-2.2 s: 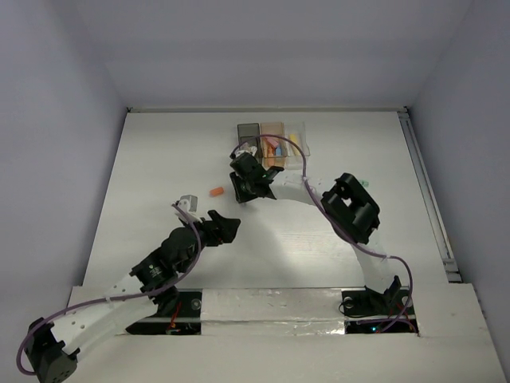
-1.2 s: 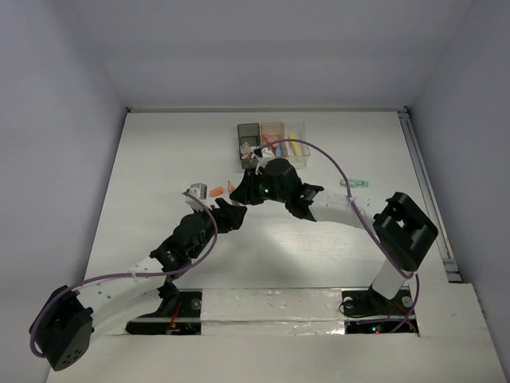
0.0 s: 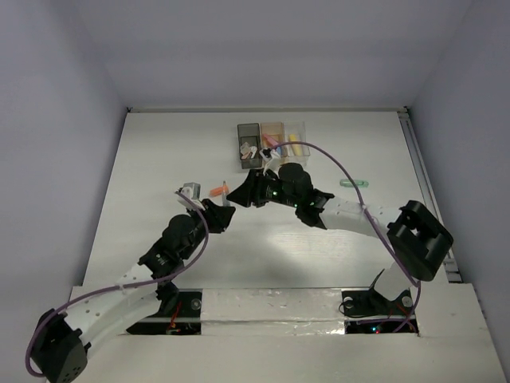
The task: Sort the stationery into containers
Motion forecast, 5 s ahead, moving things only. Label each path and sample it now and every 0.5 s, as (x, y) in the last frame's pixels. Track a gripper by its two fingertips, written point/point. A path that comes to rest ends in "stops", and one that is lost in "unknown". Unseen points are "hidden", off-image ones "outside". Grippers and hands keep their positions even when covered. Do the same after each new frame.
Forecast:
grey highlighter with orange tip: (226, 196) (208, 189) (203, 188) (202, 189) (202, 189) (202, 189) (205, 191) (218, 198) (231, 205) (238, 204) (238, 203)
orange highlighter cap: (217, 191) (217, 191) (217, 191) (217, 191) hidden hidden hidden hidden (248, 174) (242, 176) (240, 178)
robot's left gripper: (230, 206)/(233, 206) (215, 202)/(218, 202) (210, 201)/(213, 201) (210, 202)/(213, 202) (210, 202)/(213, 202) (210, 202)/(213, 202) (210, 202)/(213, 202) (225, 212)/(227, 212) (235, 216)/(238, 216) (241, 214)/(244, 214) (242, 213)/(245, 213)
robot's right gripper: (227, 196)/(235, 194) (235, 189)/(235, 189) (210, 202)/(225, 199) (207, 192)/(222, 189) (206, 190)/(218, 185) (209, 187)/(218, 183) (215, 187)/(221, 184) (236, 173)/(243, 171) (243, 167)/(249, 167) (237, 167)/(243, 167) (236, 170)/(241, 170)

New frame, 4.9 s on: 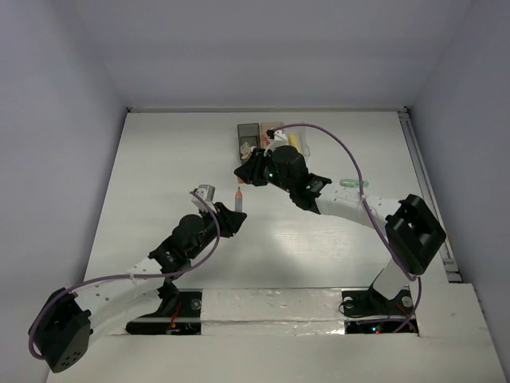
grey highlighter with orange tip: (238, 203) (238, 202) (238, 200) (241, 199) (241, 199) (242, 196) (241, 196) (241, 199) (239, 203) (244, 210) (268, 186)
orange highlighter cap: (241, 177) (238, 180) (238, 183) (240, 185) (241, 186) (241, 185) (240, 184) (241, 187) (239, 192) (239, 196) hidden
robot's left gripper: (242, 213)/(245, 213) (242, 213)/(245, 213) (241, 211)/(244, 211) (245, 208)/(247, 208) (245, 207)/(248, 207) (246, 204)/(248, 204) (245, 204)/(247, 204) (244, 206)/(247, 206) (240, 211)/(244, 211) (242, 208)/(248, 209) (227, 189)/(244, 197)
robot's right gripper: (236, 169)/(242, 169) (233, 173)/(239, 172) (233, 175)/(239, 175) (235, 176)/(241, 175) (236, 175)/(242, 175) (238, 174)/(244, 175) (236, 176)/(241, 176) (237, 179)/(242, 179) (235, 186)/(241, 186) (234, 185)/(239, 185) (261, 168)/(267, 169)

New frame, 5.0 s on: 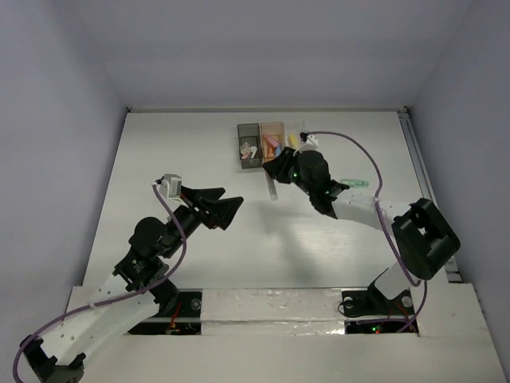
grey highlighter with orange tip: (270, 184) (302, 129) (301, 146) (300, 151) (300, 151) (300, 151) (300, 151) (300, 151) (300, 151) hidden hidden
translucent green correction tape: (354, 184) (354, 184) (354, 184) (354, 184) (354, 183) (356, 181) (356, 180) (354, 179) (334, 168) (290, 181) (259, 188)
robot's left gripper: (225, 189)/(242, 197) (227, 208)/(246, 214) (230, 204)/(249, 212) (231, 205)/(250, 213) (229, 205)/(246, 215) (229, 206)/(246, 217) (230, 207)/(247, 217) (231, 207)/(246, 217) (240, 213)/(255, 221) (246, 210)/(261, 216) (250, 200)/(261, 202)
robot's right gripper: (264, 164)/(269, 165) (297, 114)/(302, 114) (293, 129)/(299, 130) (301, 133)/(315, 135) (346, 174)/(361, 182) (344, 172)/(363, 183) (349, 175)/(366, 183) (355, 176)/(360, 178) (328, 160)/(334, 162) (280, 170)/(286, 171) (253, 183)/(258, 183)

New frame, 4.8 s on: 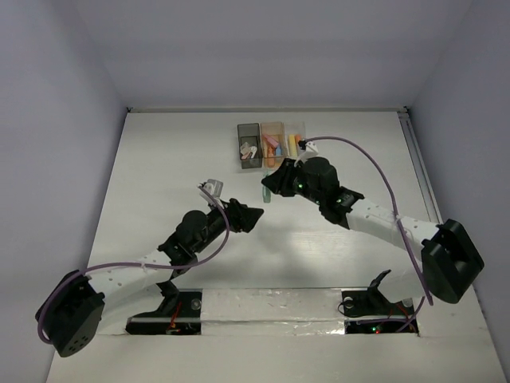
translucent green correction tape: (266, 188) (256, 188) (256, 188) (256, 190) (256, 192) (255, 193) (256, 195) (254, 196) (254, 198) (252, 200) (250, 202)
robot's left gripper: (247, 205)/(262, 209) (252, 199)/(260, 200) (256, 198)/(258, 198) (258, 199)/(260, 199) (257, 202)/(260, 202) (257, 201)/(259, 202) (257, 203)/(260, 203) (256, 203)/(259, 204) (255, 203)/(257, 203) (254, 204)/(256, 205) (250, 209)/(253, 210)
robot's right gripper: (264, 178)/(269, 178) (251, 182)/(256, 182) (249, 183)/(254, 183) (244, 179)/(260, 179) (245, 170)/(257, 170) (249, 174)/(254, 174) (251, 177)/(256, 177) (249, 179)/(254, 178) (247, 182)/(252, 182) (246, 186)/(251, 186) (246, 192)/(250, 193)

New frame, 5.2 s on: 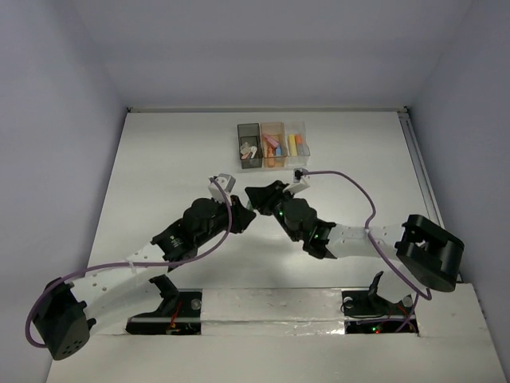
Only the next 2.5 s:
translucent green correction tape: (250, 202) (267, 183) (271, 144) (268, 144) (267, 149) (267, 150)
robot's left gripper: (251, 210)/(254, 211) (236, 189)/(252, 196) (222, 210)/(244, 217) (215, 212)/(237, 217) (209, 212)/(231, 214) (198, 198)/(220, 201)
robot's right gripper: (245, 191)/(250, 192) (265, 169)/(270, 170) (269, 124)/(275, 125) (266, 129)/(272, 130) (266, 127)/(290, 127) (334, 138)/(361, 141)

